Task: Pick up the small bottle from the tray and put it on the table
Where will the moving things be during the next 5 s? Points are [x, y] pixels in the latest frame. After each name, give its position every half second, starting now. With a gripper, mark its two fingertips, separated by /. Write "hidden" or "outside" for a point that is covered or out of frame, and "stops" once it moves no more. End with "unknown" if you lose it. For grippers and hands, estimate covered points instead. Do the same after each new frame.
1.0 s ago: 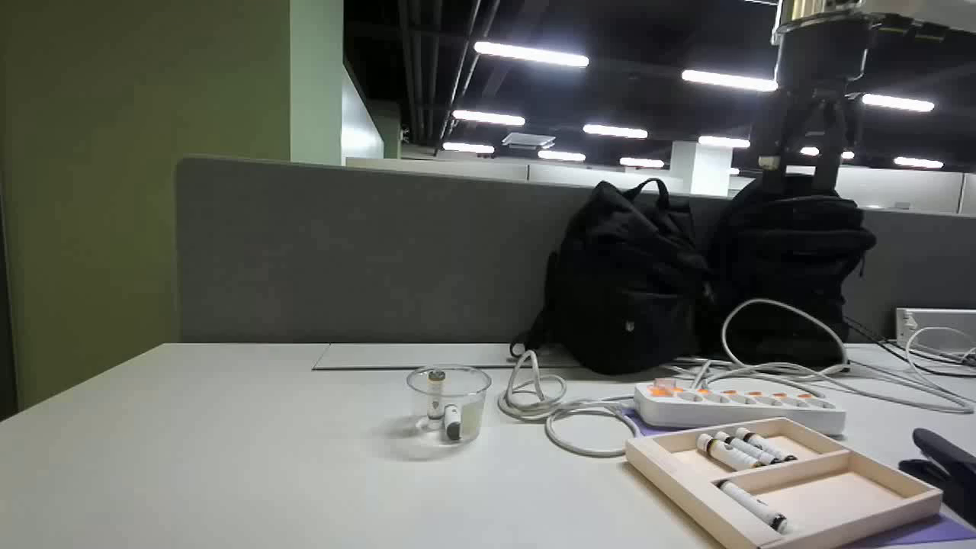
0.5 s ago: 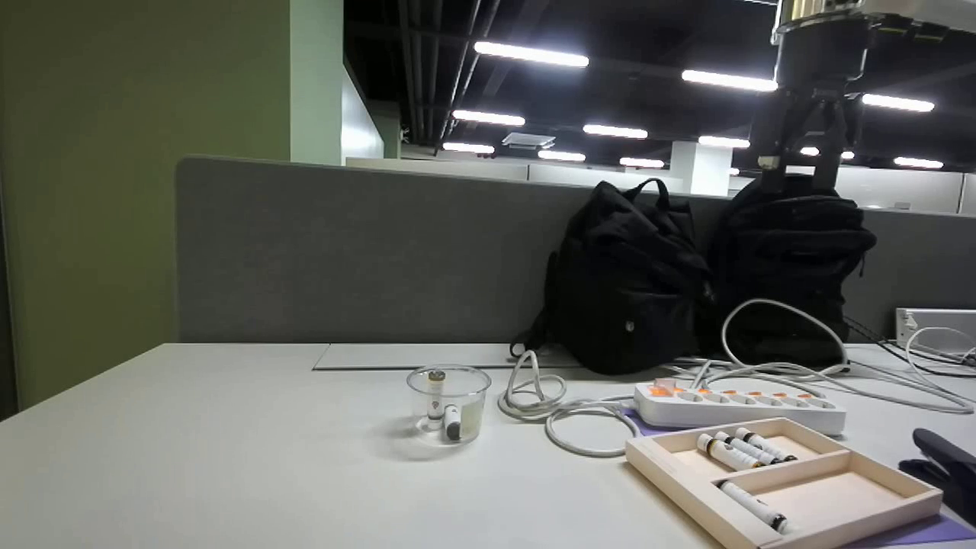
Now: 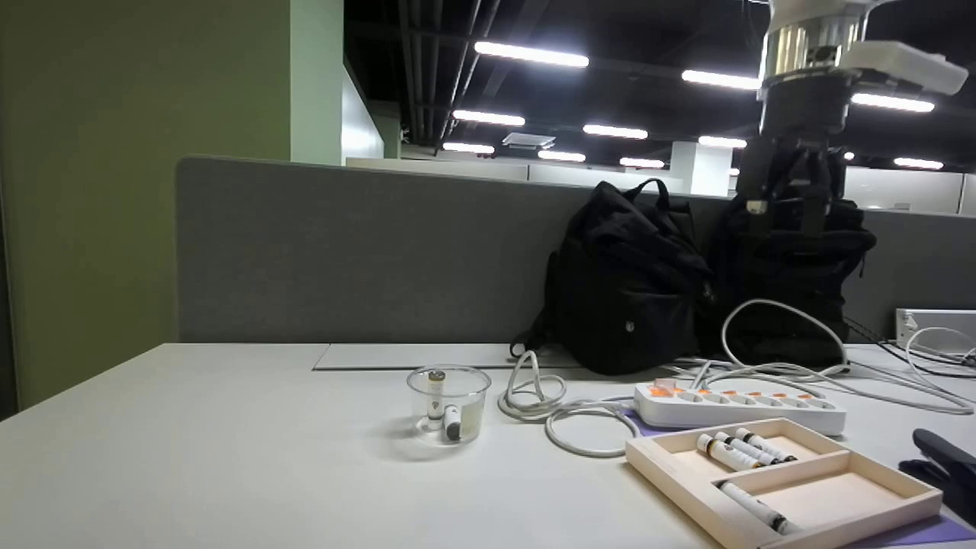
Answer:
small white-labelled bottle with dark cap: [753, 506] [753, 506] [753, 506] [753, 506] [755, 506] [757, 506] [759, 506] [762, 489] [728, 438] [675, 453] [622, 469]
black robot gripper: [758, 236]/[813, 236] [772, 348]/[829, 349] [778, 375]/[834, 375] [770, 408]/[820, 411] [773, 451]/[818, 446] [777, 493]/[816, 481] [781, 528]/[813, 511] [781, 510]/[800, 499] [743, 456]/[761, 447] [686, 464]/[706, 458] [629, 473]/[650, 469]

